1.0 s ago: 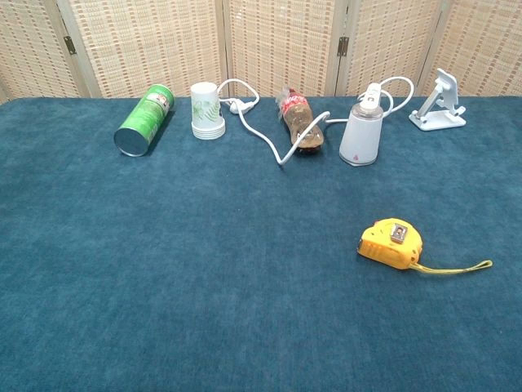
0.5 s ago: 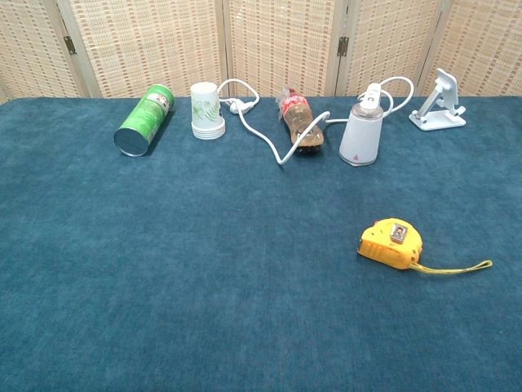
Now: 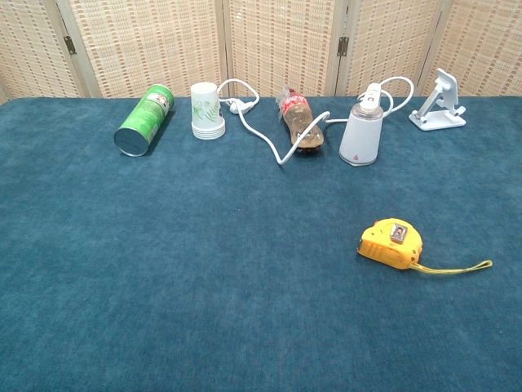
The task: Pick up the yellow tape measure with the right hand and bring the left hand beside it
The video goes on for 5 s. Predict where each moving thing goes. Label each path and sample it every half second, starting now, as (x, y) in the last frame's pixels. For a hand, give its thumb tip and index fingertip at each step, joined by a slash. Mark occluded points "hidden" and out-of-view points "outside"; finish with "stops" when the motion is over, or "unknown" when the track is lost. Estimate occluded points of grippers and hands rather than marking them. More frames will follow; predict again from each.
yellow tape measure: (393, 245) (393, 245) (395, 244) (399, 240) (399, 240) (386, 233) (316, 180) (257, 152) (215, 147) (202, 149) (200, 150)
left hand: outside outside outside outside outside outside (16, 123)/(32, 39) (85, 124)/(98, 48) (147, 139)/(152, 71) (171, 151)/(171, 86) (181, 154)/(181, 89)
right hand: outside (458, 253)/(411, 157) (409, 261)/(364, 174) (416, 264)/(368, 182) (412, 262)/(370, 201) (396, 257)/(366, 211) (329, 204)/(299, 160) (268, 176)/(245, 131) (225, 172)/(209, 126) (210, 173)/(197, 127) (208, 175)/(195, 129)

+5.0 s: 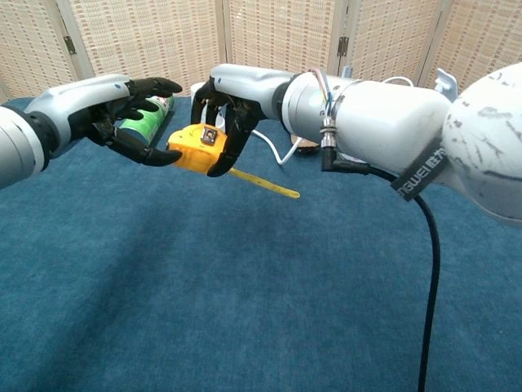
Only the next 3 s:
yellow tape measure: (200, 150) (204, 152) (211, 150) (220, 149) (226, 150) (237, 146) (263, 134)
left hand: (181, 154)/(181, 89) (181, 156)/(180, 92) (173, 151)/(171, 95) (163, 145)/(166, 98) (164, 140)/(172, 131) (152, 134)/(155, 125) (112, 122)/(113, 114)
right hand: (208, 175)/(195, 129) (212, 176)/(199, 131) (220, 174)/(206, 129) (230, 174)/(216, 129) (236, 174)/(222, 130) (248, 170)/(233, 126) (279, 158)/(262, 115)

